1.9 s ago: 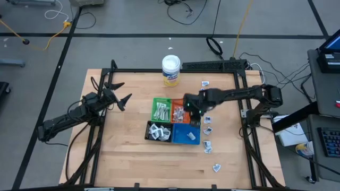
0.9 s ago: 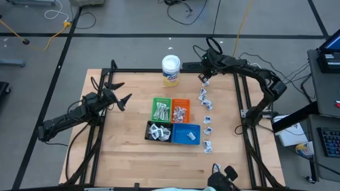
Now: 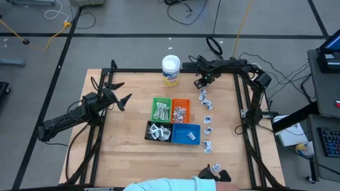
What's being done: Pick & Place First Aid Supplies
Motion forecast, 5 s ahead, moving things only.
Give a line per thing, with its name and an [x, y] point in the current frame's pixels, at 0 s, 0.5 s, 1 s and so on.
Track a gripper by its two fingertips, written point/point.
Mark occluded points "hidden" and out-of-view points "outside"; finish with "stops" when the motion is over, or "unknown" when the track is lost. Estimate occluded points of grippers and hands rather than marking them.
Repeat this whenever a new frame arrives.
small white sachet: [205, 83] [205, 84] hidden hidden hidden hidden hidden hidden [187, 138] stops
robot's right gripper: [202, 84]/[205, 82] [204, 84]/[204, 84] [208, 80]/[208, 80] [200, 93]/[200, 93] [191, 117]/[191, 117] [186, 129]/[186, 129] [185, 137]/[185, 137] [184, 136]/[186, 130] [183, 118]/[185, 111] [196, 87]/[201, 83] [201, 83]/[206, 80]

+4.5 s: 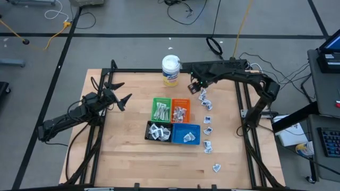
robot's right gripper: [196, 87]/[201, 83] [201, 83]/[206, 80] [199, 91]/[205, 88] [200, 91]/[201, 90] [200, 88]/[200, 88] [209, 82]/[209, 82] [199, 99]/[199, 99] [191, 123]/[191, 123] [188, 131]/[188, 131] [186, 134]/[186, 134] [186, 136]/[187, 131]

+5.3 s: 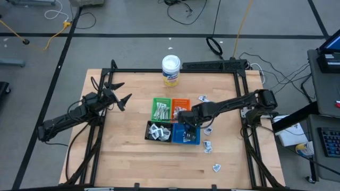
robot's right gripper: [187, 131]/[188, 124] [191, 111]/[193, 105] [196, 93]/[201, 88] [199, 93]/[204, 88] [199, 98]/[204, 94] [199, 96]/[199, 96] [198, 96]/[198, 96] [200, 90]/[200, 90] [202, 89]/[202, 89] [194, 114]/[194, 114] [190, 131]/[190, 131]

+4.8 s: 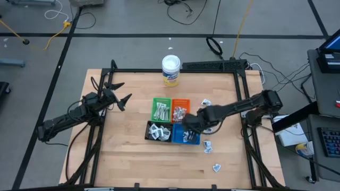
robot's right gripper: [193, 127]/[193, 127] [186, 133]/[186, 133] [185, 132]/[186, 128] [183, 118]/[188, 113] [199, 109]/[204, 105] [206, 104]/[212, 101] [204, 106]/[209, 103] [206, 108]/[206, 108] [207, 101]/[207, 101] [199, 103]/[199, 103] [193, 128]/[193, 128]

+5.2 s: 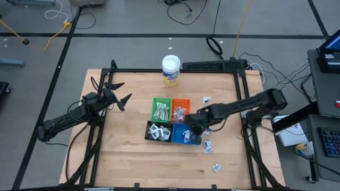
robot's right gripper: [192, 131]/[192, 131] [187, 138]/[187, 138] [185, 138]/[186, 133] [185, 130]/[187, 121] [193, 102]/[198, 96] [205, 84]/[213, 82] [203, 93]/[210, 92] [202, 100]/[209, 100] [202, 99]/[205, 99] [205, 96]/[205, 96] [207, 92]/[207, 92]

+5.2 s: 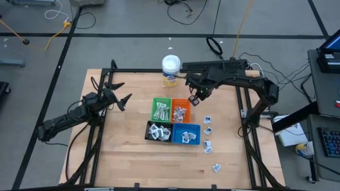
robot's right gripper: [202, 96]/[202, 96] [197, 112]/[197, 112] [188, 130]/[188, 130] [183, 135]/[184, 135] [181, 134]/[185, 127] [182, 123]/[189, 118] [200, 115]/[207, 113] [203, 116]/[210, 114] [203, 118]/[209, 116] [205, 119]/[206, 118] [203, 116]/[203, 116]

